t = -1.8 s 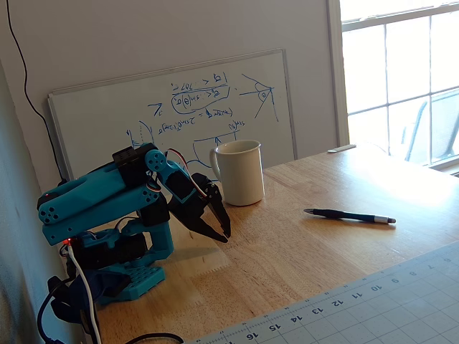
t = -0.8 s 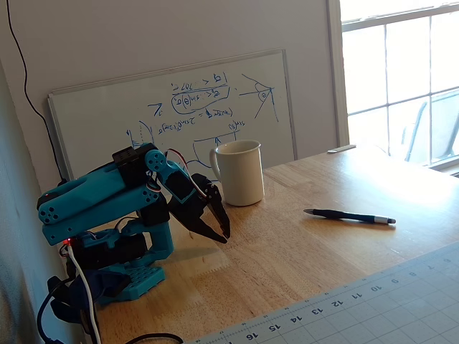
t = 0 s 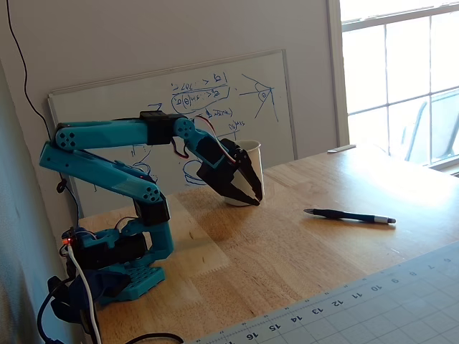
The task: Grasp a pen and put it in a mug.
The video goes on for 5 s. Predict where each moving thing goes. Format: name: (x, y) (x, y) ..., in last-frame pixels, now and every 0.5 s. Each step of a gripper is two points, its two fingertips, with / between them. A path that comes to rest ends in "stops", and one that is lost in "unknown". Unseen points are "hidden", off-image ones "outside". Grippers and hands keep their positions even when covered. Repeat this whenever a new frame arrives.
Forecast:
black pen: (349, 216) (349, 216) (349, 216) (349, 216) (349, 216) (349, 216) (349, 216) (349, 216) (352, 201) (355, 182) (353, 158)
black robot gripper: (258, 204)/(260, 200) (279, 191)/(280, 186) (299, 178)/(299, 172) (316, 173)/(316, 163) (329, 182)/(329, 162) (335, 195)/(327, 178) (341, 208)/(335, 194) (347, 220)/(343, 210) (351, 207)/(347, 199) (353, 187)/(350, 181) (351, 163)/(348, 158)

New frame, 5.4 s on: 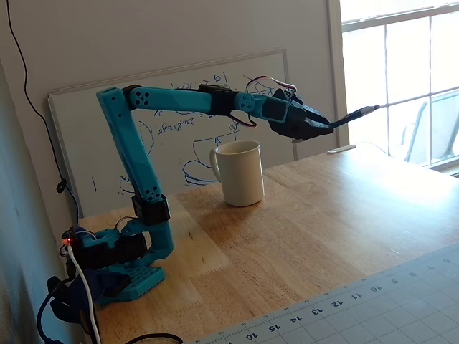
black pen: (336, 124) (303, 109) (270, 95) (251, 105) (241, 120) (232, 135) (236, 150) (245, 163) stops
black robot gripper: (333, 130)/(330, 123) (302, 111)/(299, 106) (270, 92)/(268, 88) (253, 105)/(251, 102) (245, 120)/(242, 118) (236, 134)/(233, 131) (232, 139)/(235, 138) (231, 142)/(243, 140) (232, 159)/(242, 152) (228, 188)/(236, 182) (224, 217)/(230, 211)

